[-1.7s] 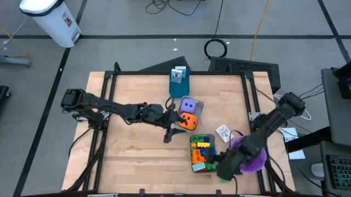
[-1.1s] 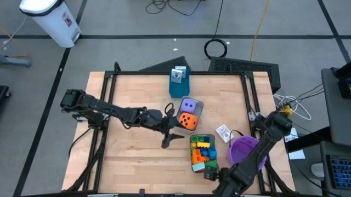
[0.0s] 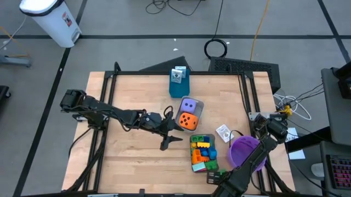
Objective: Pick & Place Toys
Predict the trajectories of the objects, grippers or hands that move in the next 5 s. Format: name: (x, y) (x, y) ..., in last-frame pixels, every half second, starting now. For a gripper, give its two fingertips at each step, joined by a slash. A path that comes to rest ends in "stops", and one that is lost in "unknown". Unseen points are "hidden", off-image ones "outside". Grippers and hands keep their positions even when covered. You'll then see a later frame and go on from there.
green toy block: (224, 176) hidden hidden hidden (218, 190) (213, 183) (206, 170) hidden (206, 164) stops
robot's left gripper: (184, 131)/(183, 140) (184, 133)/(182, 142) (184, 133)/(182, 142) (184, 133)/(182, 142) (184, 133)/(182, 142) (184, 133)/(182, 142) (184, 133)/(183, 142) (183, 135)/(182, 144) (186, 130)/(185, 139) (187, 118)/(187, 126) (186, 104)/(187, 112)
robot's right gripper: (229, 178)/(221, 177) (231, 169)/(223, 169) (228, 175)/(220, 174) (225, 175)/(223, 174) (223, 177)/(220, 177) (218, 180)/(216, 180) (211, 157)/(208, 156) (211, 154)/(206, 152) (209, 142)/(205, 138) (217, 115)/(217, 109) (219, 119)/(219, 115)

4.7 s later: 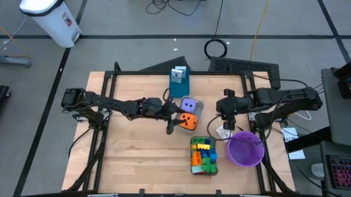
white playing card box: (224, 133) (224, 133) (224, 133) (224, 133) (224, 132) (229, 120) (228, 102) stops
robot's left gripper: (187, 113)/(187, 121) (185, 99)/(187, 107) (184, 96)/(186, 104) stops
robot's right gripper: (216, 114)/(216, 109) (221, 124)/(221, 121) (223, 127)/(223, 126) (223, 128)/(223, 128) (223, 125)/(223, 125) (227, 113)/(227, 113) (226, 96)/(226, 96) (225, 92)/(226, 91) (227, 101)/(233, 92) (224, 104)/(231, 94) (224, 106)/(230, 96)

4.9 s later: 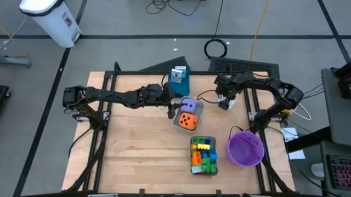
white playing card box: (227, 101) (227, 101) (227, 101) (227, 100) (224, 95) (213, 90) (212, 88) (211, 86) (210, 85) (209, 85) (204, 84)
robot's left gripper: (184, 96)/(186, 104) (184, 96)/(186, 104) (184, 96)/(186, 104) (184, 96)/(186, 104) (184, 91)/(186, 98) (188, 80)/(191, 84) (202, 81)/(205, 84) (206, 81)/(209, 85) stops
robot's right gripper: (224, 106)/(230, 96) (223, 107)/(228, 99) (223, 105)/(228, 97) (224, 105)/(228, 97) (222, 100)/(226, 92) (211, 97)/(215, 87) (212, 93)/(215, 83) (212, 93)/(215, 83) (208, 92)/(211, 82) stops

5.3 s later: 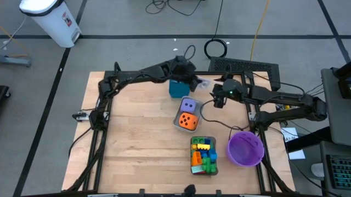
white playing card box: (202, 83) (176, 77) (179, 78) (180, 80) (181, 80) stops
robot's left gripper: (202, 79)/(203, 81) (176, 69)/(177, 72) (177, 75)/(177, 78) (178, 78)/(178, 81) (177, 75)/(178, 78) (175, 67)/(177, 74) (159, 44)/(162, 52) (135, 58)/(139, 66) (135, 77)/(138, 84) (132, 79)/(134, 86) (134, 81)/(135, 88)
robot's right gripper: (209, 92)/(213, 80) (214, 93)/(220, 82) (211, 97)/(216, 86) (209, 98)/(213, 87) (209, 98)/(213, 87) (209, 98)/(213, 87) (203, 91)/(208, 80) (205, 84)/(209, 76) (215, 88)/(217, 84) (226, 91)/(226, 90) (224, 95)/(224, 95)

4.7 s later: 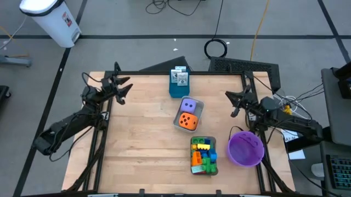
robot's left gripper: (131, 78)/(133, 84) (135, 84)/(136, 88) (138, 88)/(138, 88) (138, 87)/(138, 88) (136, 89)/(136, 90) (133, 98)/(133, 100) (136, 104)/(136, 106) stops

